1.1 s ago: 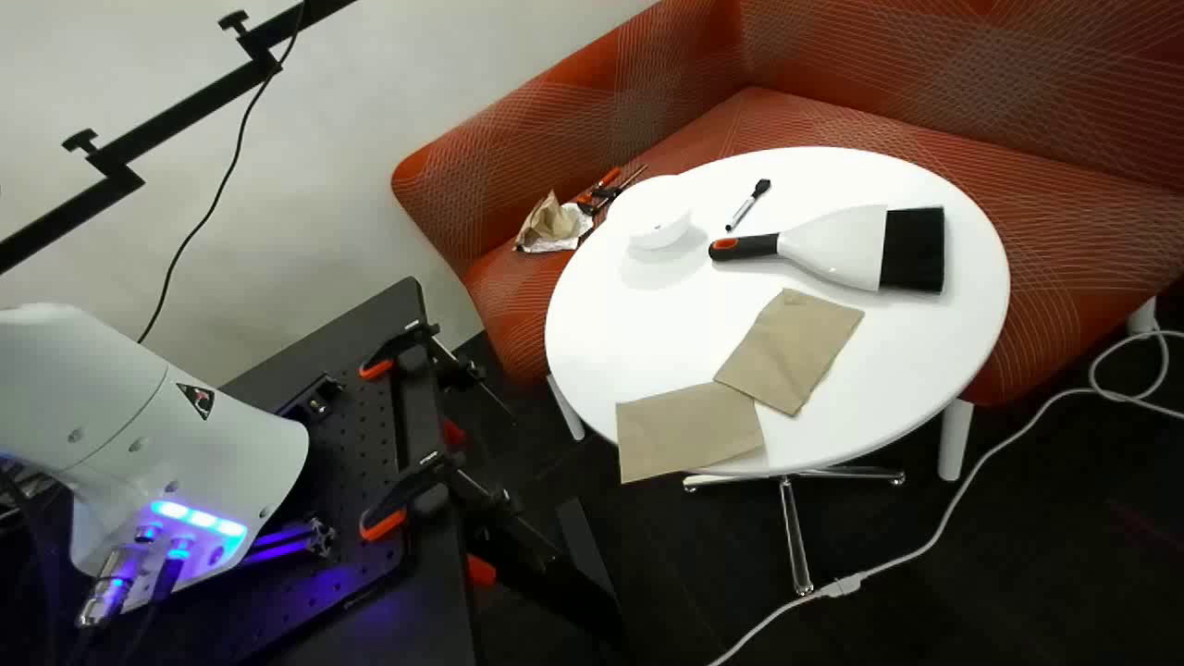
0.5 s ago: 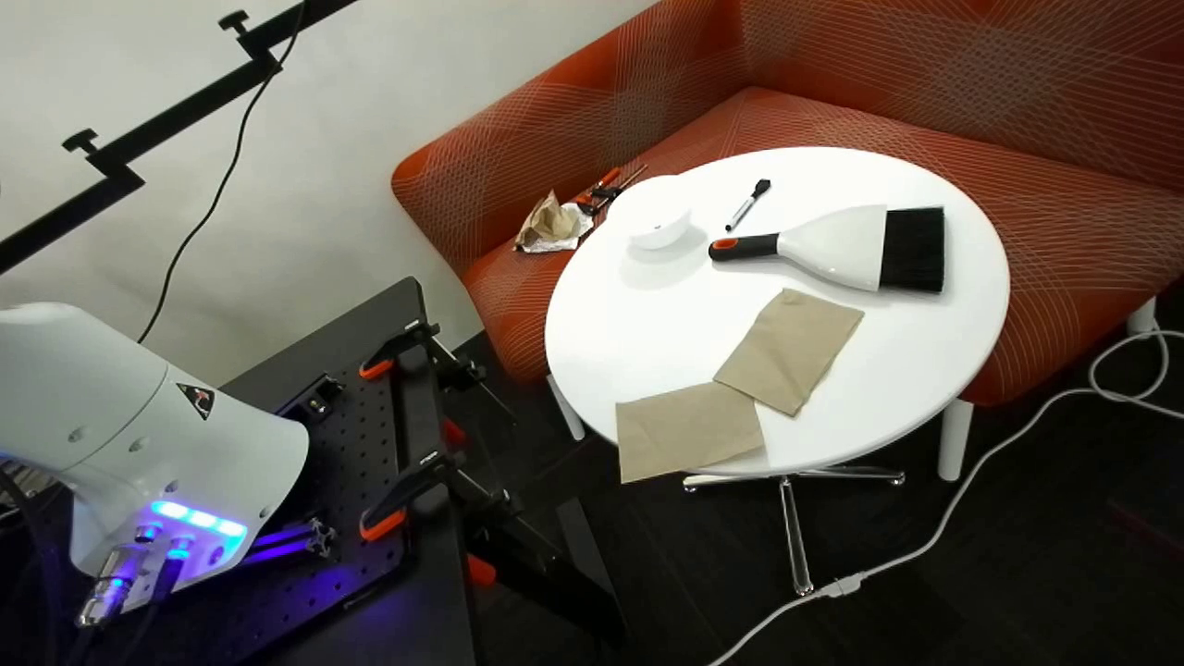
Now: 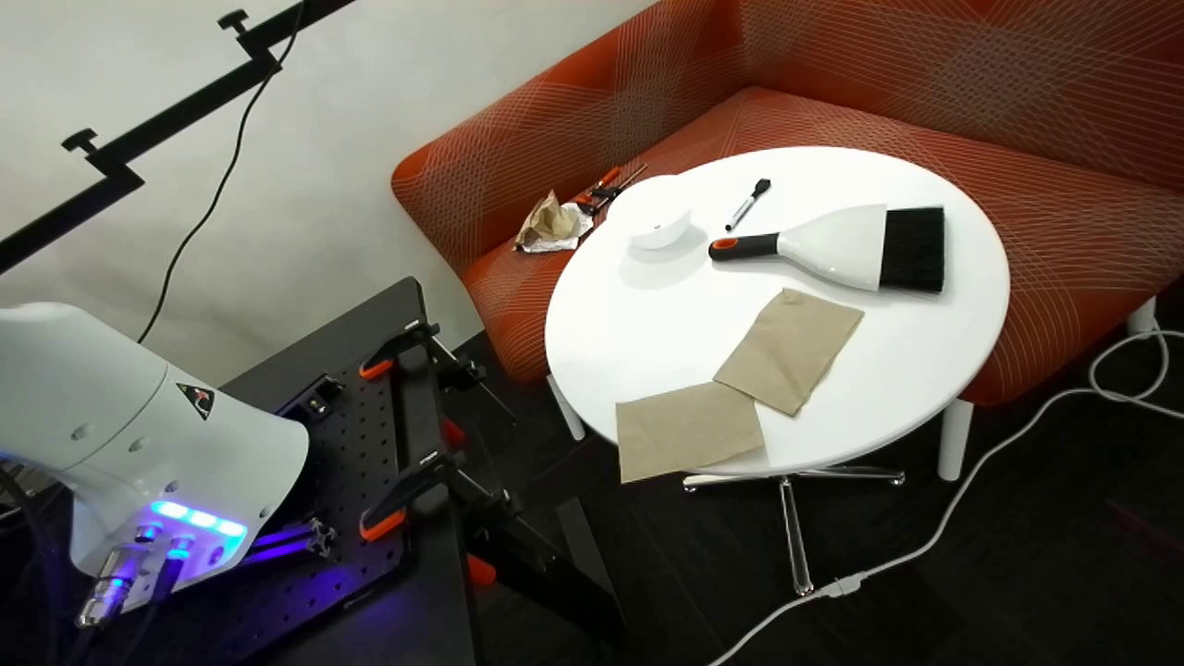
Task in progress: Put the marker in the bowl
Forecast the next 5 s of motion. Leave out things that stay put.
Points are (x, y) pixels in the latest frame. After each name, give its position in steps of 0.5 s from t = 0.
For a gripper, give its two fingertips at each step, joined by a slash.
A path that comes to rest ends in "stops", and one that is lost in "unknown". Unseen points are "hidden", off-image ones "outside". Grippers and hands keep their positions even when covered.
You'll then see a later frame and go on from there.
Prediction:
gripper: outside outside outside outside outside/(593, 3) (672, 9)/(608, 24) (695, 38)/(635, 47) (714, 85)/(657, 89) (728, 112)/(674, 112) (730, 114)/(676, 114) (743, 146)/(691, 143)

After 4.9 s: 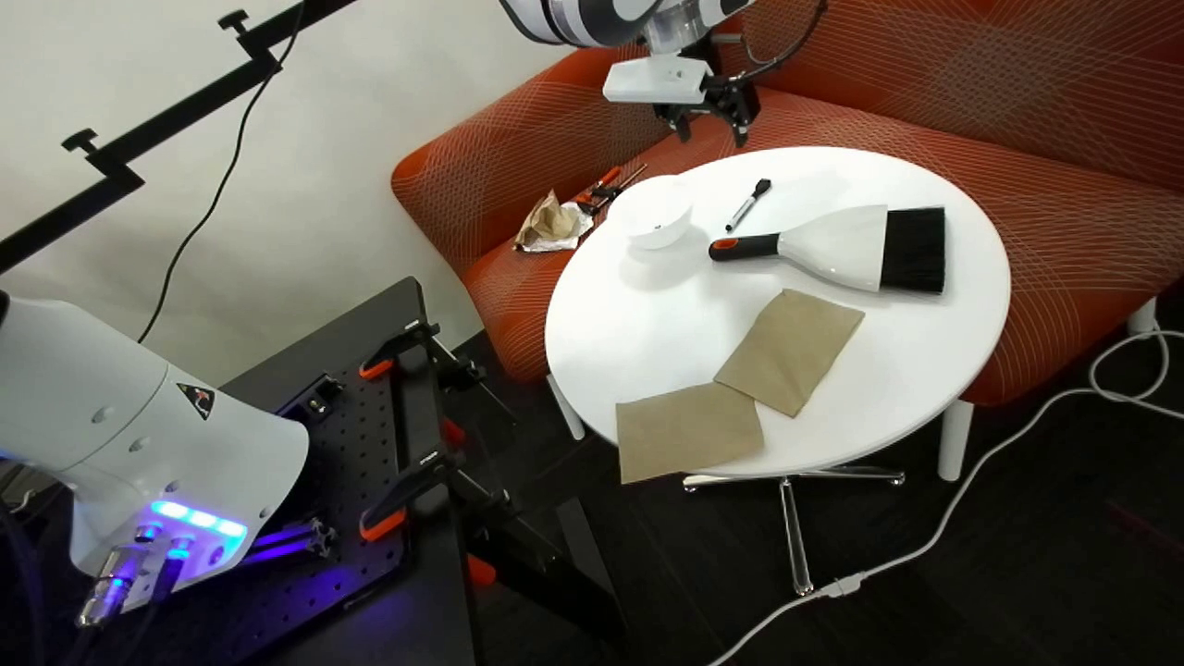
black and white marker: (747, 205) (747, 205) (747, 205) (747, 205) (749, 201) (752, 196) (755, 171) (731, 147) (675, 161) (634, 184) (630, 199)
gripper: (741, 142)/(689, 139) (758, 164)/(707, 159) (776, 179)/(725, 174) (777, 187)/(727, 182) (768, 193)/(744, 190) (762, 195)/(756, 194) (768, 157)/(762, 157) (751, 125)/(745, 125) (686, 153)/(680, 153) (642, 180)/(636, 179) (642, 187)/(637, 186)

